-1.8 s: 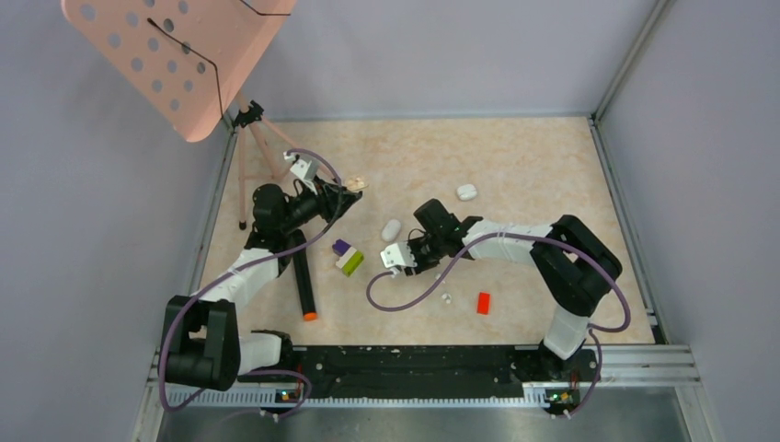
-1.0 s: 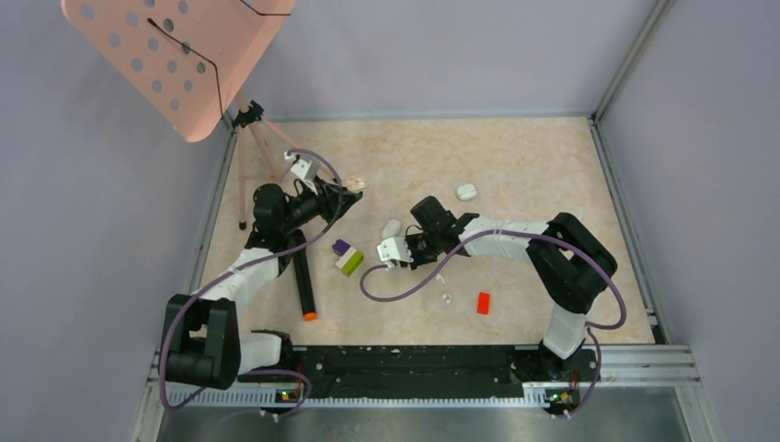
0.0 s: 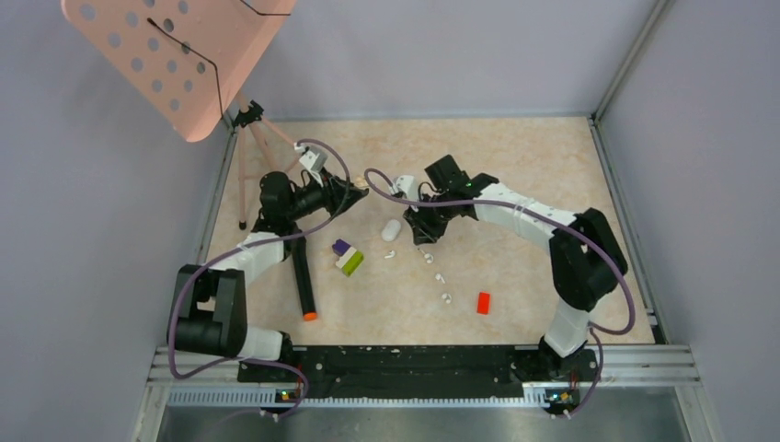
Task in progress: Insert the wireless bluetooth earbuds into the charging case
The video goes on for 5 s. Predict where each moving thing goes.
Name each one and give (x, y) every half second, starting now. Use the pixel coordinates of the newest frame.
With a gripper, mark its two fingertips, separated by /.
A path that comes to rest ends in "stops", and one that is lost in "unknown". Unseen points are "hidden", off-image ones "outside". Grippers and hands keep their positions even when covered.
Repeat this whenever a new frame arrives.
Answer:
beige charging case: (360, 182) (351, 184) (342, 186) (353, 174) (368, 159) (388, 136) (391, 130) (383, 138) (351, 162) (324, 176) (312, 184)
beige earbud: (418, 249) hidden hidden hidden (420, 158) (391, 115) (381, 112) hidden (338, 236) stops
robot's left gripper: (361, 188)/(365, 191) (347, 192)/(352, 194) (343, 193)/(348, 195) (347, 194)/(351, 195) (368, 161)/(371, 164) (387, 136)/(390, 141) (392, 135)/(394, 139) (386, 138)/(388, 143) (346, 173)/(351, 176) (323, 185)/(328, 187) (306, 193)/(312, 195)
robot's right gripper: (415, 242)/(418, 235) (413, 249)/(419, 243) (415, 250)/(419, 245) (418, 243)/(419, 243) (420, 142)/(421, 141) (390, 97)/(391, 96) (380, 109)/(380, 108) (398, 109)/(400, 107) (416, 203)/(421, 197) (363, 206)/(368, 199) (330, 229)/(336, 222)

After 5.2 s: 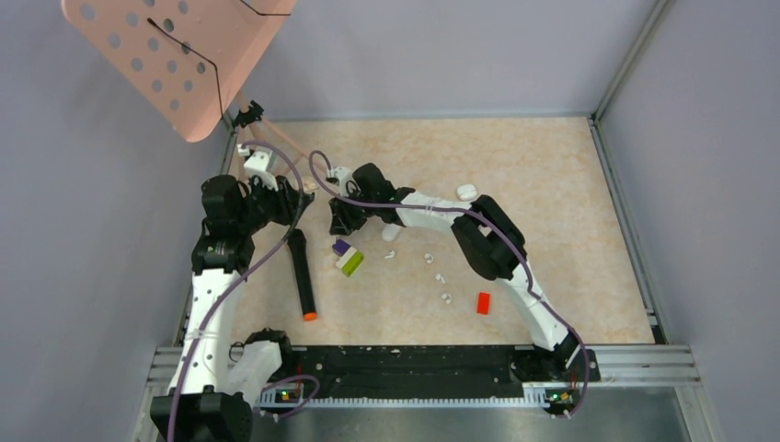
beige charging case: (307, 187) (307, 189) (307, 190) (314, 184) (329, 177) (362, 170) (353, 179) (350, 187) (349, 186) (348, 186) (359, 182)
beige earbud: (338, 236) hidden hidden hidden hidden (434, 195) (447, 190) (447, 190) (447, 190) hidden hidden
robot's left gripper: (305, 194)/(311, 196) (306, 196)/(312, 197) (307, 197)/(313, 199) (308, 195)/(314, 197) (329, 184)/(333, 187) (359, 173)/(363, 177) (353, 186)/(357, 189) (348, 193)/(353, 196) stops
robot's right gripper: (330, 233)/(337, 226) (333, 235)/(339, 229) (333, 238)/(335, 235) (339, 236)/(339, 235) (377, 148)/(378, 147) (412, 138)/(413, 137) (442, 176)/(448, 174) (447, 186)/(454, 186) stops

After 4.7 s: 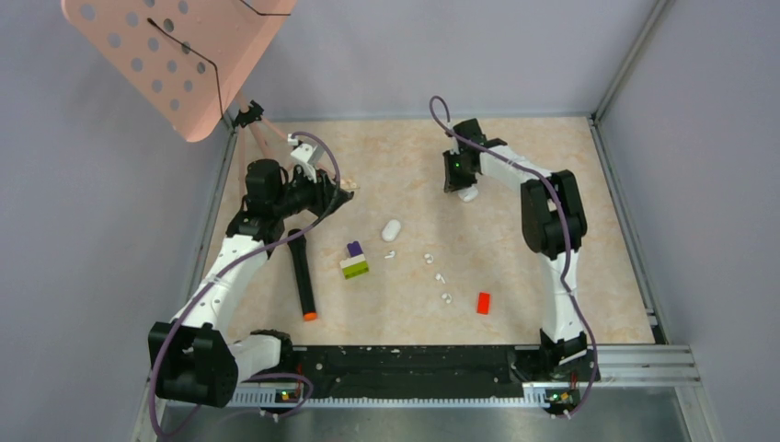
beige charging case: (347, 186) (370, 179) (391, 175) (400, 175) (400, 177) (400, 183) (404, 186) (406, 186) (410, 192) (420, 209) (424, 217)
robot's left gripper: (345, 192)/(350, 194) (355, 186)/(360, 190) (392, 177)/(395, 182) (403, 182)/(405, 188) (403, 183)/(405, 189) (404, 189)/(405, 195) (403, 193)/(405, 200) (405, 200)/(406, 208) (409, 184)/(412, 189) (418, 209)/(422, 210) (418, 216)/(428, 217)
robot's right gripper: (446, 191)/(450, 190) (453, 173)/(454, 173) (424, 151)/(425, 149) (408, 170)/(409, 168) (405, 174)/(405, 172) (404, 192)/(403, 176) (423, 184)/(433, 141) (412, 217)/(415, 180) (428, 212)/(438, 176) (476, 208)/(490, 196) (475, 206)/(482, 187)

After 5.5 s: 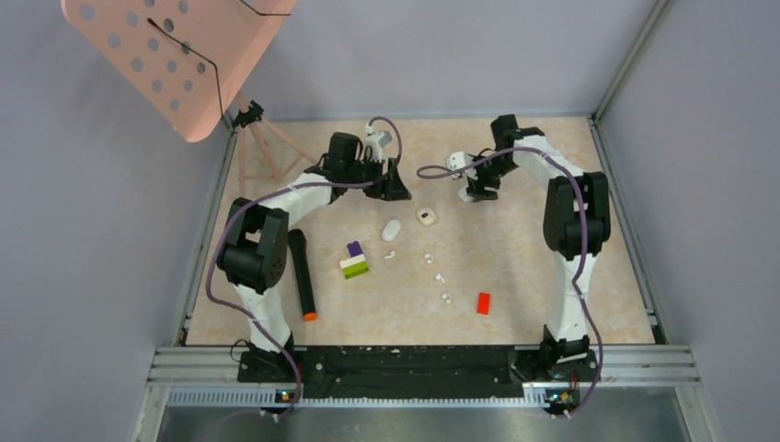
white charging case: (467, 193) (467, 193) (468, 191) (469, 191) (467, 199) (469, 237) (469, 237) (469, 237) (469, 238) (450, 196) (430, 185)
robot's left gripper: (397, 193)/(411, 197) (392, 184)/(405, 190) (387, 181)/(400, 188) (385, 186)/(398, 193) (380, 186)/(394, 192) (365, 178)/(382, 182) (361, 184)/(376, 189) (354, 182)/(369, 187) (354, 182)/(368, 187) (378, 178)/(383, 203) (407, 180)/(401, 204)
robot's right gripper: (474, 200)/(470, 180) (475, 204)/(470, 188) (476, 205)/(470, 187) (470, 198)/(465, 182) (472, 211)/(478, 199) (461, 218)/(479, 209) (485, 234)/(475, 212) (476, 245)/(461, 229) (477, 243)/(468, 233) (457, 209)/(454, 196) (426, 205)/(422, 190)

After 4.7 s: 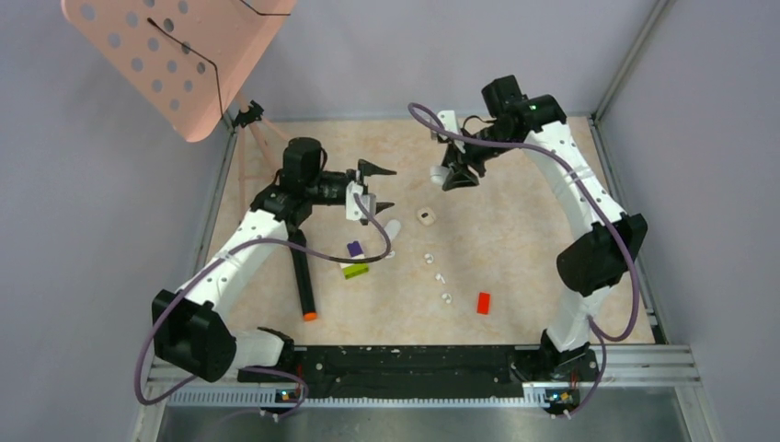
white charging case: (440, 175) (421, 194) (416, 194) (414, 192) (418, 164) (430, 167) (432, 170) (429, 167) stops
robot's left gripper: (395, 174)/(394, 203) (412, 184)/(406, 205) (417, 187)/(412, 200) (419, 189)/(417, 194) (420, 161)/(421, 170) (434, 167)/(434, 175) stops
robot's right gripper: (442, 187)/(440, 172) (425, 205)/(422, 191) (421, 204)/(417, 189) (420, 205)/(416, 190) (448, 162)/(453, 139) (431, 156)/(434, 136) (433, 158)/(437, 141) (430, 173)/(433, 156) (431, 170)/(433, 160) stops

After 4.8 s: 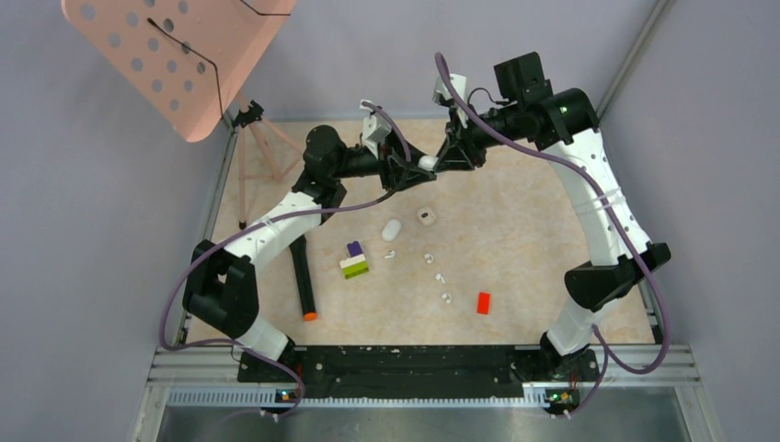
white charging case: (429, 164) (428, 163) (428, 161) (429, 161) (424, 161) (418, 162) (420, 163) (425, 166) (417, 161) (402, 157) (371, 159)
robot's left gripper: (434, 161)/(436, 174) (434, 166)/(435, 174) (433, 164)/(434, 172) (434, 166)/(435, 174) (418, 160)/(420, 166) (420, 167)/(421, 173) (424, 167)/(424, 174) (427, 171)/(427, 179) (426, 167)/(427, 174) (404, 166)/(406, 172) (373, 169)/(376, 174)
robot's right gripper: (435, 167)/(436, 161) (435, 166)/(436, 161) (433, 162)/(438, 152) (437, 146)/(443, 137) (455, 141)/(464, 127) (425, 164)/(431, 147) (418, 165)/(423, 152) (421, 152)/(426, 140) (429, 139)/(435, 127) (452, 204)/(458, 194) (443, 262)/(448, 254)

